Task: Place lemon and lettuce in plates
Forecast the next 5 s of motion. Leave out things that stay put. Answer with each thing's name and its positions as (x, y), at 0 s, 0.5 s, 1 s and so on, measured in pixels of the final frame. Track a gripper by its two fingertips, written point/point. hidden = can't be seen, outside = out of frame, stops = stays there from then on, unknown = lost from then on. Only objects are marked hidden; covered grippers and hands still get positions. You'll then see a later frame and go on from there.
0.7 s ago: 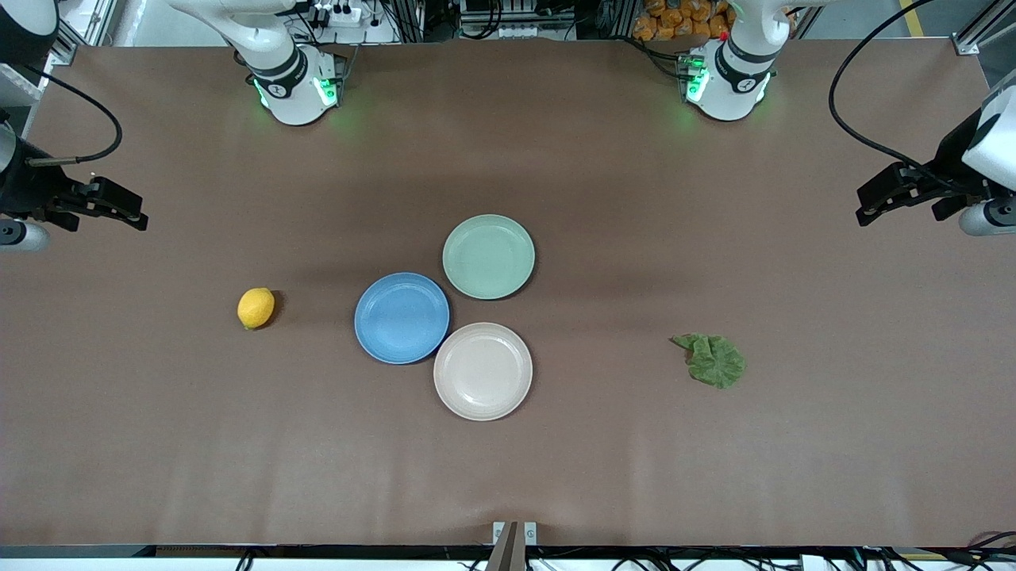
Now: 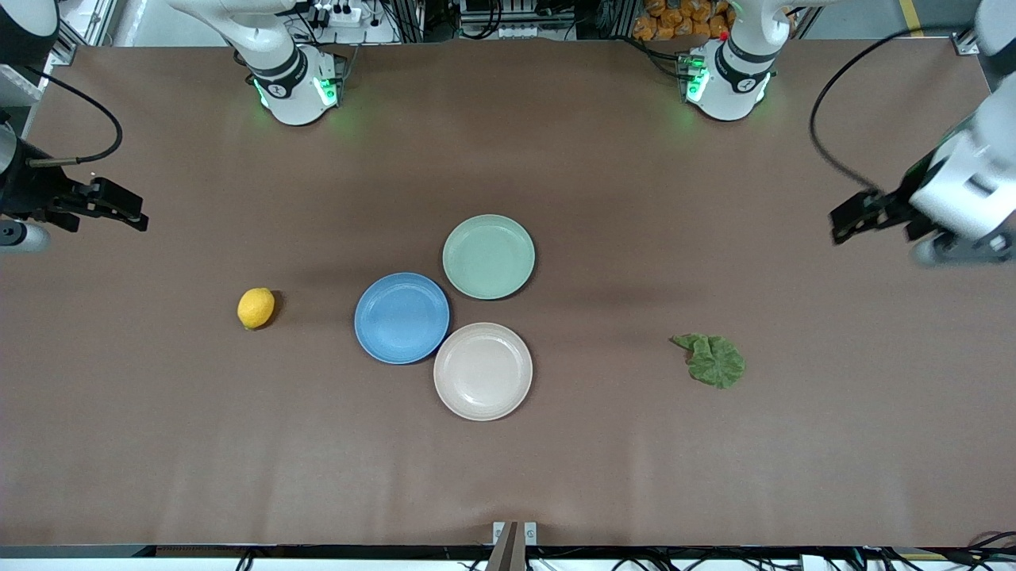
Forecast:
yellow lemon: (256, 308) (256, 308) (256, 308) (256, 308) (256, 307) (262, 307) (298, 313) (362, 321) (391, 325) (394, 330) (394, 335)
green lettuce leaf: (713, 360) (713, 360) (713, 360) (713, 360) (711, 361) (682, 364) (589, 356) (526, 366) (498, 358) stops
robot's left gripper: (834, 243)/(901, 239) (735, 332)/(785, 329) (686, 350)/(728, 349) (691, 352)/(721, 351) (701, 352)/(707, 352) (672, 358)/(673, 358) (575, 345)/(576, 345) (515, 361)/(517, 361) (485, 350)/(492, 348) (500, 349)/(544, 342) (661, 294)/(720, 283)
robot's right gripper: (81, 226)/(144, 225) (109, 257)/(165, 258) (177, 300)/(222, 306) (216, 306)/(254, 320) (236, 304)/(271, 317) (248, 304)/(272, 312) (286, 313)/(310, 322) (352, 318)/(375, 328) (384, 322)/(406, 333) (375, 323)/(408, 340) (299, 316)/(334, 333)

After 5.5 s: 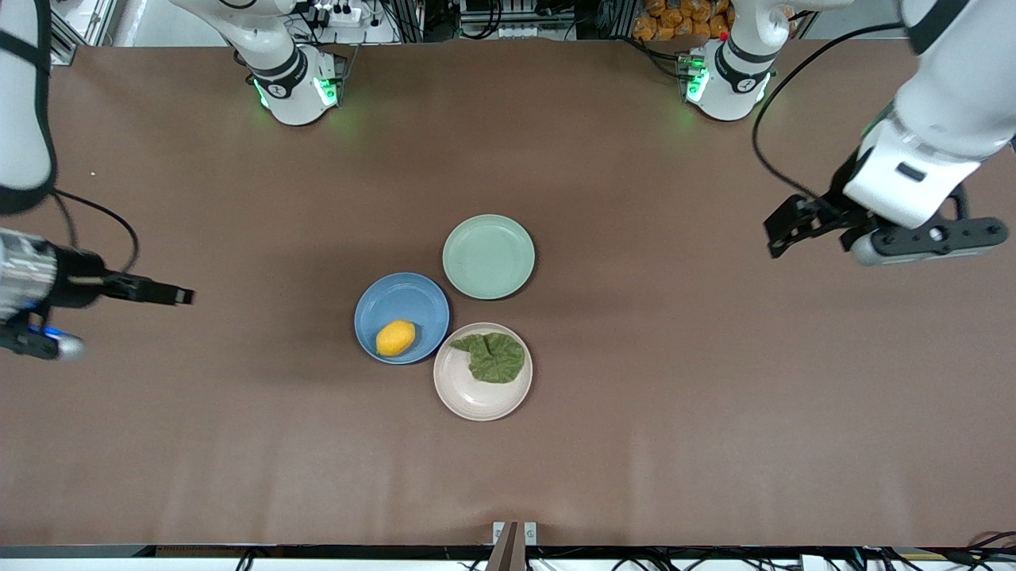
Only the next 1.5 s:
robot's left gripper: (772, 255)/(838, 247) (826, 231)/(892, 223) (834, 227)/(902, 221) (824, 224)/(893, 222)
robot's right gripper: (149, 287)/(192, 296) (75, 243)/(134, 247) (43, 221)/(106, 224) (77, 215)/(139, 213)

